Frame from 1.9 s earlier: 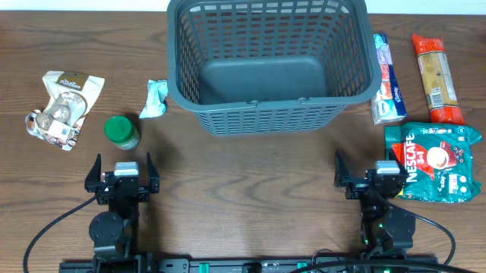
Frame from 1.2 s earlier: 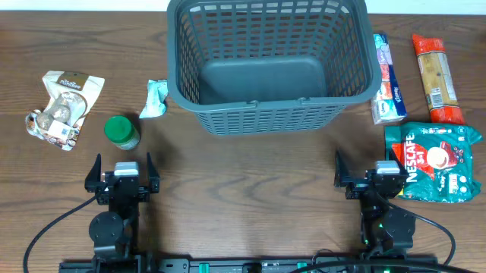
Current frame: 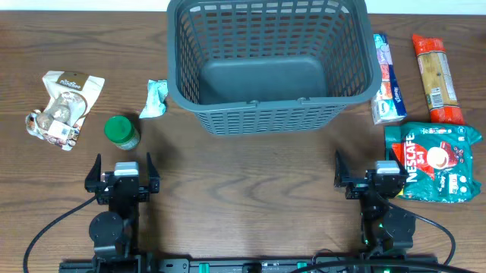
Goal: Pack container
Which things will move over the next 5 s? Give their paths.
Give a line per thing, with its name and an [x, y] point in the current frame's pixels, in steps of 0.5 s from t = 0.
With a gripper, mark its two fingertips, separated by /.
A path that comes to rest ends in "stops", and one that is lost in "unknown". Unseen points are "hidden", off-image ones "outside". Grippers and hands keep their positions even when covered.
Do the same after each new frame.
green Nescafe coffee bag: [431, 162] [431, 162] [431, 162] [431, 162] [431, 162] [431, 162] [431, 162] [431, 162] [431, 162] [428, 162] [418, 156]
right gripper: [337, 150]/[392, 150] [337, 150]/[392, 150] [337, 150]/[393, 150] [377, 128]/[429, 135] [416, 106]/[442, 95] [434, 112]/[439, 86] [448, 113]/[457, 94] [461, 118]/[475, 106] [440, 138]/[455, 126] [422, 153]/[442, 140] [415, 151]/[434, 142]

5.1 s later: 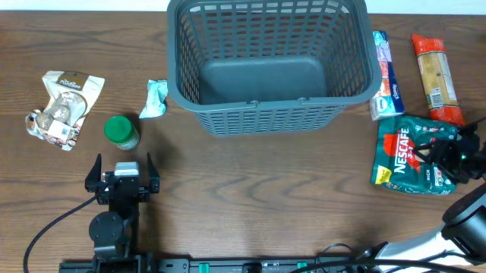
green Nescafe coffee bag: [416, 155] [415, 150] [440, 125] [428, 76] [376, 48] [300, 55] [292, 68] [298, 80] stops
right gripper: [414, 150]/[433, 143] [419, 149]/[429, 144] [452, 124]/[460, 120] [436, 73]/[444, 69] [383, 41]/[392, 38] [308, 39]/[314, 34] [289, 50]/[296, 44] [284, 67]/[302, 47] [295, 57]/[305, 36] [377, 62]/[385, 38] [424, 69]/[435, 44]

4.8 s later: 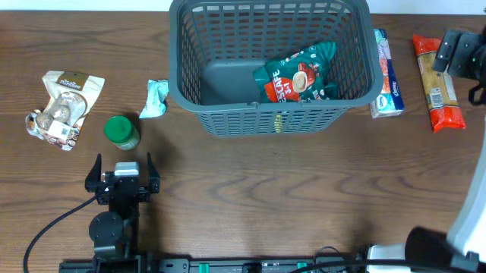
multicolour tissue multipack: [385, 73] [385, 73] [385, 73] [385, 72] [387, 66] [389, 61] [417, 37] [429, 15] [353, 21] [286, 35] [259, 48]
right gripper: [436, 67]/[444, 42] [407, 72]/[421, 47] [384, 74]/[399, 52] [384, 76]/[393, 58] [385, 78]/[394, 61] [385, 81]/[395, 63] [407, 67]/[416, 53] [415, 49]/[425, 39] [371, 63]/[383, 43] [327, 76]/[336, 51] [303, 79]/[308, 57]

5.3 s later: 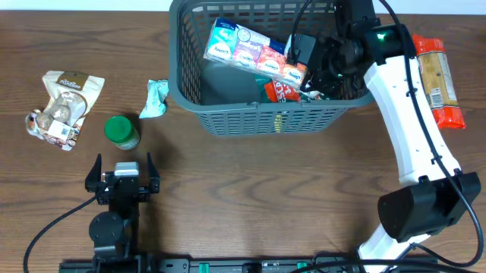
multicolour tissue multipack: [256, 53] [251, 70] [248, 84] stops
right gripper: [298, 82]/[304, 61] [327, 72]/[332, 42] [356, 67]/[361, 30] [392, 79]/[399, 48] [427, 91]/[437, 66] [452, 101]/[464, 81] [432, 103]/[451, 84] [417, 106]/[442, 85] [417, 108]/[443, 89] [423, 110]/[447, 94] [426, 111]/[448, 96]

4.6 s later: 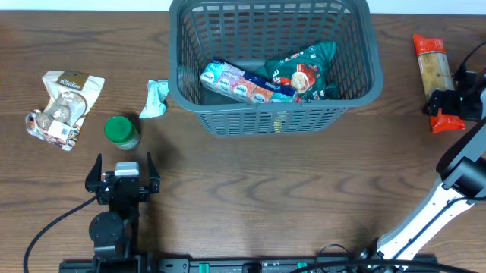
orange spaghetti packet: [438, 83] [439, 81] [439, 80] [431, 78] [424, 78] [419, 79] [398, 77] [402, 61] [414, 43] [422, 11] [305, 32]
right gripper: [424, 111]/[448, 95] [427, 111]/[448, 97] [429, 112]/[448, 98] [423, 110]/[441, 96] [417, 108]/[434, 94] [413, 108]/[429, 93] [392, 105]/[408, 89] [399, 90]/[412, 75] [411, 78]/[423, 63] [417, 55]/[428, 41] [342, 75]/[351, 56]

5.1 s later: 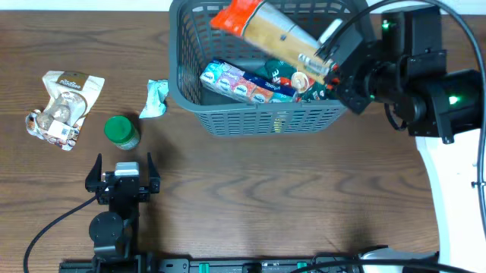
orange spaghetti packet: [275, 39] [275, 63] [274, 74] [272, 86] [267, 97] [264, 103] stops
left gripper: [99, 154]/[149, 152] [99, 154]/[149, 152] [99, 154]/[149, 152] [99, 154]/[149, 152] [99, 154]/[149, 152] [99, 154]/[149, 152] [99, 154]/[149, 152] [99, 154]/[149, 152] [99, 154]/[149, 152] [101, 155]/[148, 151] [107, 160]/[147, 150]
right gripper: [323, 82]/[331, 61] [319, 89]/[325, 70] [311, 88]/[315, 70] [312, 82]/[315, 64] [351, 58]/[354, 37] [399, 48]/[409, 22] [438, 53]/[454, 23] stops

